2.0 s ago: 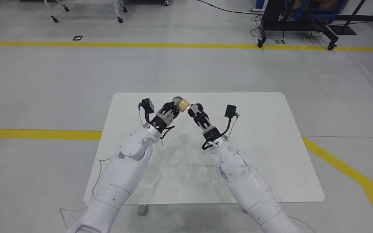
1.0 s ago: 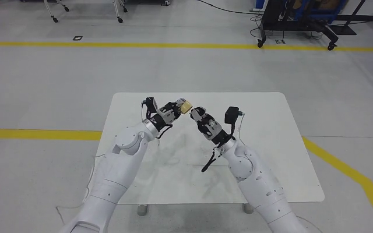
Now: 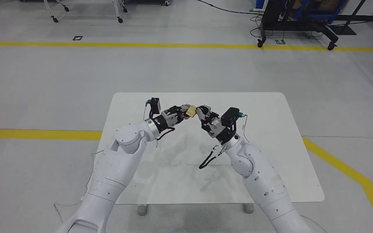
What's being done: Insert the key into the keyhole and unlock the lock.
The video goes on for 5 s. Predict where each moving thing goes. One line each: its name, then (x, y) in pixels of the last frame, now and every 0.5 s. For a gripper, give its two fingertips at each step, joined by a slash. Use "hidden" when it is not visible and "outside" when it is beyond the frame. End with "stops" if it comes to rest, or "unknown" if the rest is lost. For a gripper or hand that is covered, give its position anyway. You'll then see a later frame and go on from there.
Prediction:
brass padlock: (189, 110) (188, 107) (187, 108) (184, 106) stops
robot's left gripper: (191, 106)/(191, 106) (189, 103)/(189, 103) (187, 102)/(187, 101) (185, 100)/(185, 99) stops

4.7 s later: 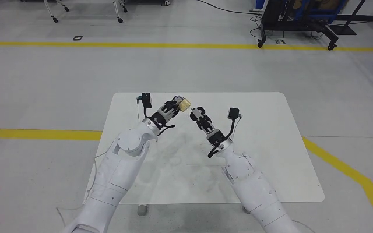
brass padlock: (182, 104) (184, 105) (185, 106) (186, 107) (184, 106) (185, 108) (187, 110) stops
small key: (193, 110) (193, 111) (193, 112) (192, 114) (193, 118) (193, 120) stops
robot's left gripper: (183, 97)/(183, 97) (187, 101)/(187, 101) (188, 102)/(188, 102) (187, 101)/(187, 101) (184, 99)/(184, 99) (189, 104)/(189, 104) (189, 105)/(189, 104) (190, 105)/(190, 105) (188, 104)/(188, 104) (189, 105)/(189, 105) (190, 106)/(191, 106)
robot's right gripper: (194, 108)/(194, 108) (194, 107)/(194, 107) (192, 111)/(192, 111) (191, 114)/(191, 114) (190, 118)/(190, 119) (190, 122)/(190, 122) stops

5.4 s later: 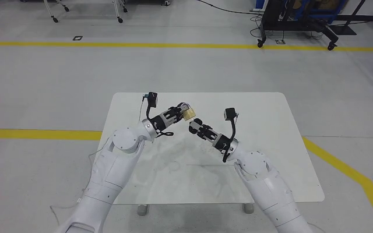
robot's left gripper: (190, 106)/(190, 105) (190, 106)/(190, 106) (191, 107)/(191, 107) (191, 109)/(191, 109) (191, 114)/(192, 113) (192, 115)/(192, 115) (191, 115)/(191, 114) (190, 113)/(190, 113) stops

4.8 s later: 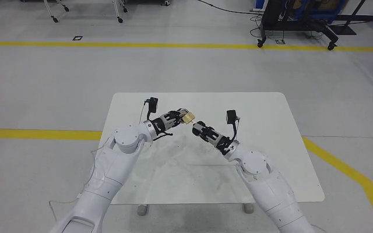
brass padlock: (186, 116) (185, 116) (179, 114) (177, 114) (176, 115) (176, 116) (173, 112) (173, 112) (175, 114) (177, 115) (179, 115)
small key: (194, 123) (192, 121) (185, 118) (182, 117) (182, 118) (181, 119) (178, 117) (178, 119) (180, 121) (182, 121) (185, 120)
robot's left gripper: (188, 111)/(188, 111) (185, 112)/(185, 111) (179, 111)/(179, 111) (184, 108)/(183, 108) (182, 109)/(182, 109) (182, 112)/(182, 112) (175, 106)/(175, 105) (173, 103)/(173, 103) (180, 107)/(180, 107) (180, 110)/(180, 110) (181, 112)/(181, 111)
robot's right gripper: (194, 124)/(194, 124) (195, 117)/(196, 122) (206, 105)/(199, 118) (194, 101)/(193, 105) (184, 112)/(184, 112) (185, 112)/(185, 113) (196, 106)/(194, 114) (201, 114)/(186, 136) (186, 118)/(180, 130) (182, 121)/(179, 127) (182, 122)/(182, 122)

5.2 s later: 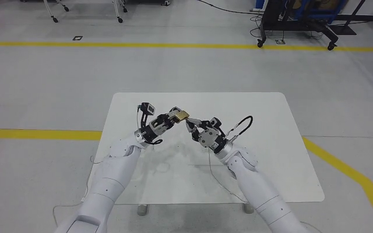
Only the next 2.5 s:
brass padlock: (180, 115) (180, 119) (195, 134) (204, 142) stops
small key: (186, 119) (185, 127) (198, 142) (206, 150) stops
robot's left gripper: (180, 110)/(179, 110) (177, 107)/(177, 107) (199, 127)/(199, 127) (205, 138)/(206, 138) (192, 119)/(211, 119) (150, 72)/(177, 78)
robot's right gripper: (187, 117)/(187, 118) (194, 114)/(181, 132) (267, 94)/(239, 114) stops

